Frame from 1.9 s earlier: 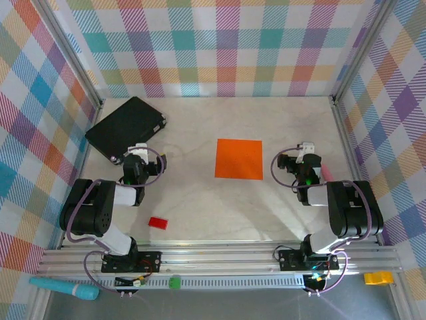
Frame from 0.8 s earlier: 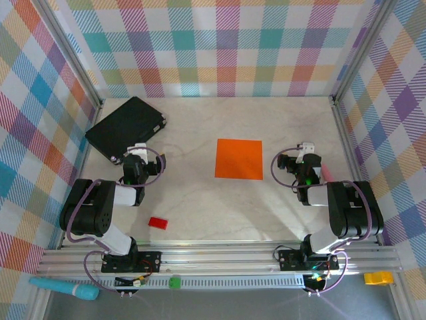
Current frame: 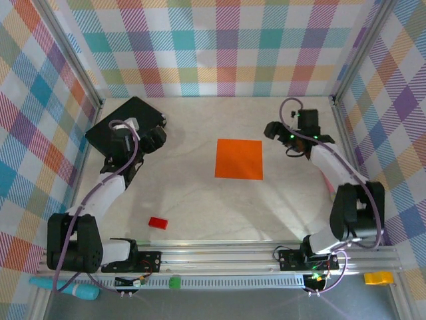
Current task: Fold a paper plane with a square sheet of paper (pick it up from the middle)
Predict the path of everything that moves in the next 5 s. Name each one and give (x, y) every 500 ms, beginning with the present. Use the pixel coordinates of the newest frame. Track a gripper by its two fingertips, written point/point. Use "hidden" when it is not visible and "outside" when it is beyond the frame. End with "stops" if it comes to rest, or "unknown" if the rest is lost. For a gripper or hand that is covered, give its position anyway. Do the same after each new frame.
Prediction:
orange paper sheet: (239, 159) (239, 159) (235, 160) (228, 166) (221, 172) (216, 175) (216, 175) (216, 175) (216, 175) (217, 172) (221, 168)
robot's left gripper: (142, 139)/(160, 131) (163, 144)/(179, 132) (178, 151)/(194, 140) (188, 163)/(206, 155) (197, 170)/(218, 167) (210, 170)/(231, 174) (209, 171)/(227, 177) (209, 172)/(227, 178) (210, 172)/(226, 178) (210, 174)/(220, 176) (221, 162)/(225, 161)
robot's right gripper: (268, 131)/(286, 139) (246, 148)/(257, 154) (243, 154)/(254, 161) (226, 167)/(237, 177) (239, 147)/(256, 161) (254, 153)/(273, 164) (257, 154)/(275, 167) (257, 156)/(274, 169) (257, 156)/(274, 169) (258, 157)/(276, 170) (255, 154)/(270, 168)

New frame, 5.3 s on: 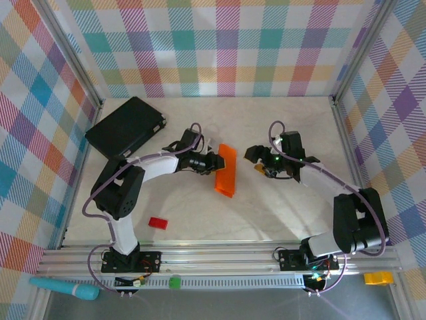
orange paper sheet: (225, 170) (222, 178) stops
robot's left gripper: (221, 168)/(225, 166) (215, 178)/(218, 177) (214, 178)/(217, 177) (211, 176)/(217, 175) (205, 176)/(214, 174) (206, 178)/(213, 176) stops
robot's right gripper: (245, 157)/(255, 166) (238, 169)/(241, 172) (226, 177)/(227, 178) (225, 176)/(226, 177) (225, 176)/(227, 176) (225, 175)/(227, 176) (242, 168)/(247, 172) (248, 169)/(254, 173) (249, 169)/(254, 173) (248, 168)/(252, 172) (245, 168)/(250, 172)

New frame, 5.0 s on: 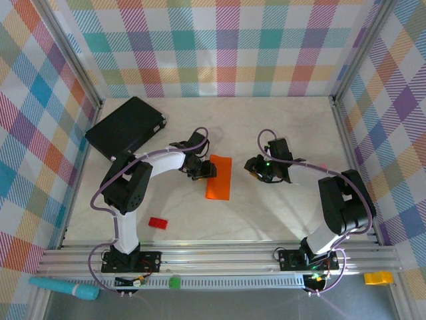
robot's left gripper: (205, 180)/(214, 179) (205, 180)/(214, 179) (205, 180)/(214, 180) (205, 180)/(213, 180) (205, 178)/(214, 177) (208, 167)/(215, 166) (222, 177)/(222, 177) (223, 178)/(223, 178) (221, 179)/(221, 179) (220, 178)/(220, 178) (212, 179)/(212, 179)
robot's right gripper: (245, 168)/(250, 172) (244, 171)/(249, 175) (233, 175)/(236, 178) (224, 177)/(226, 179) (225, 179)/(226, 180) stops

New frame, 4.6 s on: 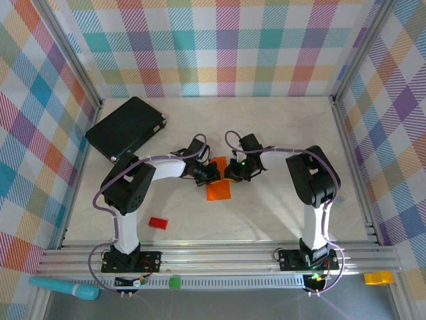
robot's left gripper: (219, 180)/(219, 180) (207, 178)/(207, 178) (213, 173)/(213, 173) (212, 175)/(212, 175) (204, 168)/(204, 168) (215, 172)/(215, 172) (201, 164)/(201, 164) (217, 163)/(217, 163) (203, 158)/(203, 158) (205, 154)/(205, 154) (214, 163)/(214, 163)

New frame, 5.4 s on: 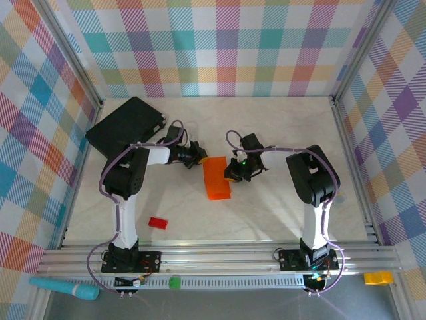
robot's left gripper: (207, 157)/(207, 157) (207, 160)/(207, 160) (216, 178)/(216, 178) (208, 184)/(208, 184) (204, 181)/(204, 181) (211, 189)/(211, 189) (204, 186)/(204, 186) (211, 193)/(211, 193) (201, 193)/(201, 193) (199, 184)/(199, 184) (208, 173)/(210, 171)

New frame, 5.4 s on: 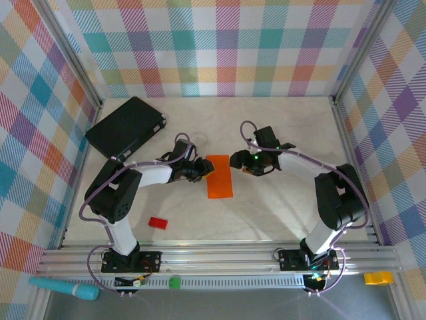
robot's right gripper: (231, 165)/(243, 170) (237, 178)/(247, 184) (234, 185)/(242, 190) (232, 190)/(237, 194) (231, 188)/(236, 191) (228, 188)/(232, 191) (229, 188)/(231, 189) (233, 193)/(233, 194) (231, 196)/(231, 196) (224, 188)/(224, 188) (217, 186)/(217, 186)

